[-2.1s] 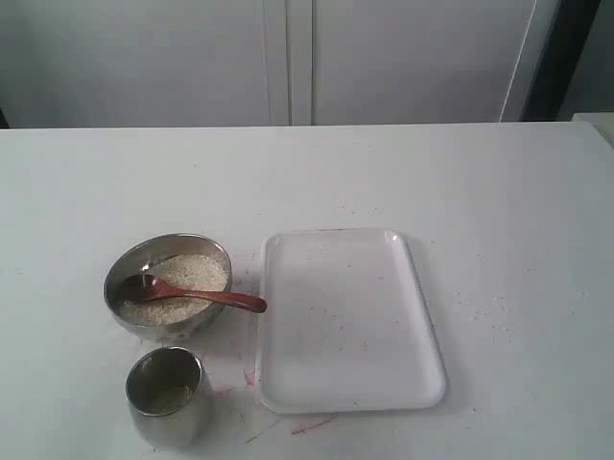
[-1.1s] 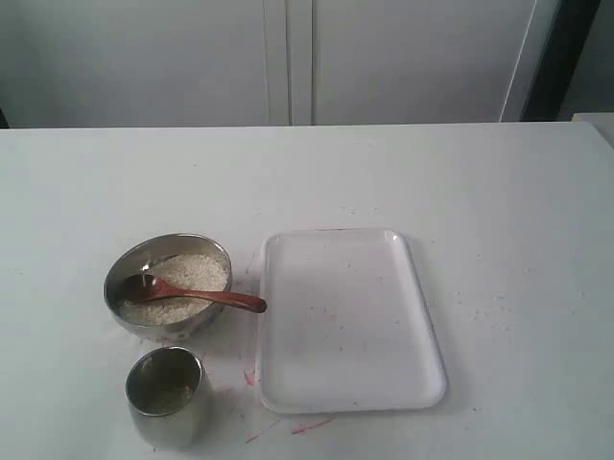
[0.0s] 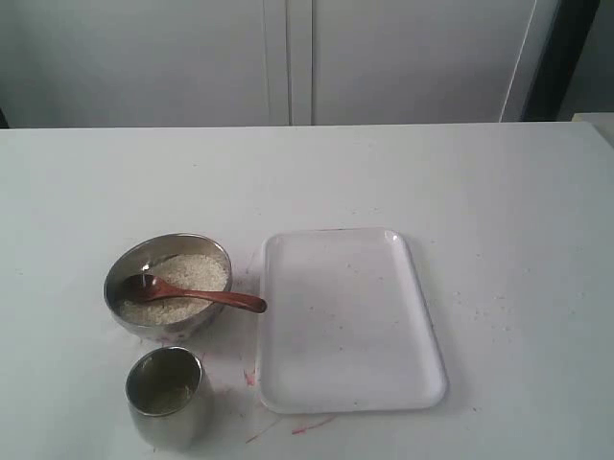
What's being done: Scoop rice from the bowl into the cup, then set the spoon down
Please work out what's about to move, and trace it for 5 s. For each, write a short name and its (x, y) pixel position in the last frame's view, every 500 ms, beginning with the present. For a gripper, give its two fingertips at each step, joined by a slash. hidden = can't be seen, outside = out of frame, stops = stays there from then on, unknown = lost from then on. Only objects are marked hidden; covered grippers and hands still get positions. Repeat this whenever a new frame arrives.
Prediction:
robot's right gripper: outside outside outside (300, 10)/(300, 10) (195, 55)/(195, 55) outside outside (244, 68)/(244, 68) (232, 152)/(232, 152) (251, 206)/(251, 205) (229, 302)/(254, 265)

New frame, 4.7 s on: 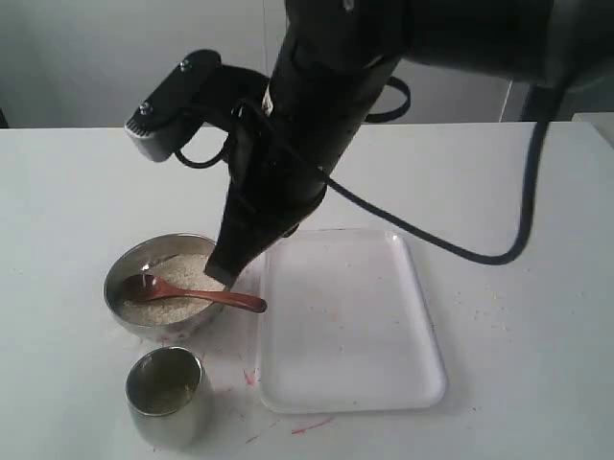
brown wooden spoon: (193, 293) (193, 293) (193, 293) (193, 293) (193, 293) (193, 293) (195, 290) (199, 283) (202, 277) (226, 257) (241, 255)
robot's right gripper: (250, 240)/(250, 240) (225, 318)/(252, 278) (222, 331)/(249, 289) (229, 327)/(254, 284) (231, 326)/(255, 283) (235, 319)/(251, 289) (239, 314)/(249, 296) (241, 314)/(250, 299) (248, 305)/(256, 289) (277, 271)/(282, 253) (284, 233)/(280, 214)

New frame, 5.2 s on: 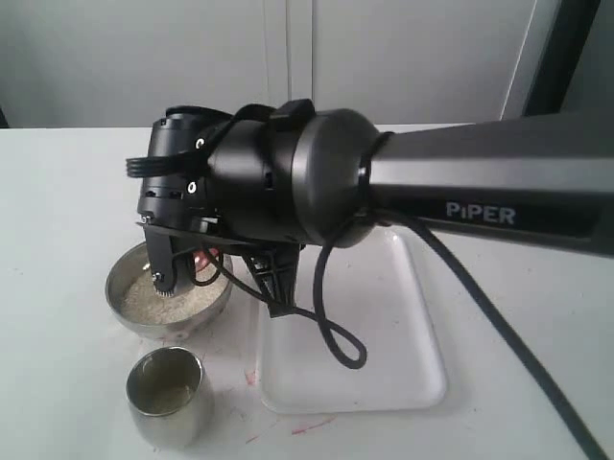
brown wooden spoon: (248, 255) (249, 275) (242, 284) (231, 289) (237, 285) (239, 281) (229, 285) (225, 283) (221, 281) (219, 275) (228, 284)
robot's right gripper: (287, 236)/(284, 218) (290, 253)/(286, 235) (278, 269)/(277, 251) (264, 295)/(267, 276) (275, 288)/(279, 269) (285, 270)/(287, 252) (277, 270)/(277, 251) (264, 295)/(267, 275) (254, 308)/(262, 290) (235, 307)/(245, 289) (253, 315)/(264, 297)

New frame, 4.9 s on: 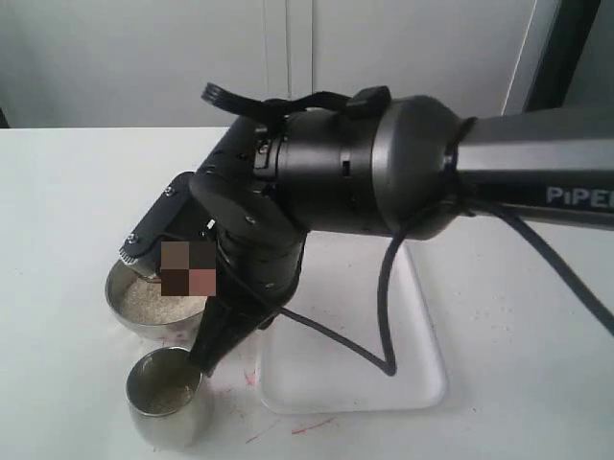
brown wooden spoon: (224, 282) (242, 295) (213, 344) (232, 346) (240, 346) (226, 330) (216, 326) (216, 336) (217, 347) (214, 335) (214, 327)
robot's right gripper: (249, 315)/(260, 297) (299, 336)/(310, 316) (289, 378)/(296, 353) (306, 373)/(311, 347) (325, 364)/(327, 338) (303, 334)/(303, 310) (307, 339)/(305, 314) (304, 339)/(302, 314) (307, 342)/(305, 318) (303, 329)/(301, 305) (302, 321)/(299, 298)

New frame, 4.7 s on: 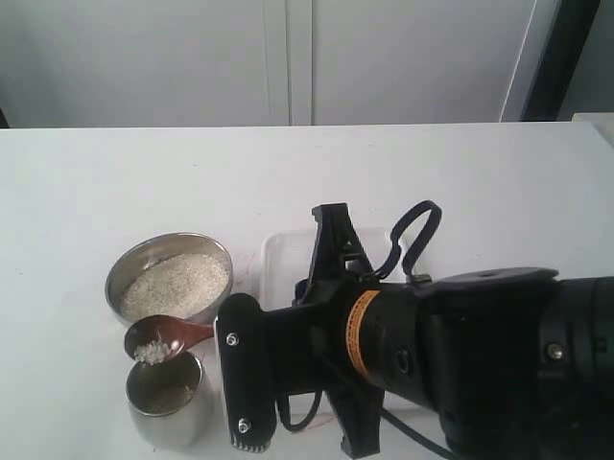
brown wooden spoon: (213, 331) (215, 325) (217, 325) (219, 331) (221, 338) (221, 342) (219, 342) stops
robot's right gripper: (303, 325)/(300, 301) (301, 318)/(298, 295) (301, 315)/(298, 292) (302, 313)/(299, 290) (310, 329)/(307, 306) (301, 341)/(297, 318) (308, 334)/(305, 311) (309, 334)/(306, 311) (310, 329)/(307, 305) stops

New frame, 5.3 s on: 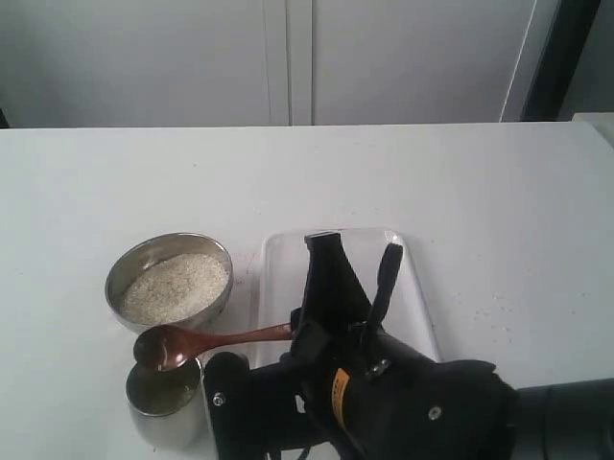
brown wooden spoon: (216, 340) (216, 340) (213, 245) (291, 149) (320, 144) (317, 208) (334, 241) (338, 279) (342, 293) (342, 298) (340, 301)
robot's right gripper: (306, 334)/(303, 310) (307, 333)/(304, 309) (307, 287)/(317, 265) (322, 220)/(342, 208) (344, 219)/(364, 211) (336, 256)/(354, 246) (356, 279)/(373, 270) (360, 318)/(376, 308) (363, 328)/(378, 317) (364, 336)/(379, 325) (365, 345)/(379, 334)

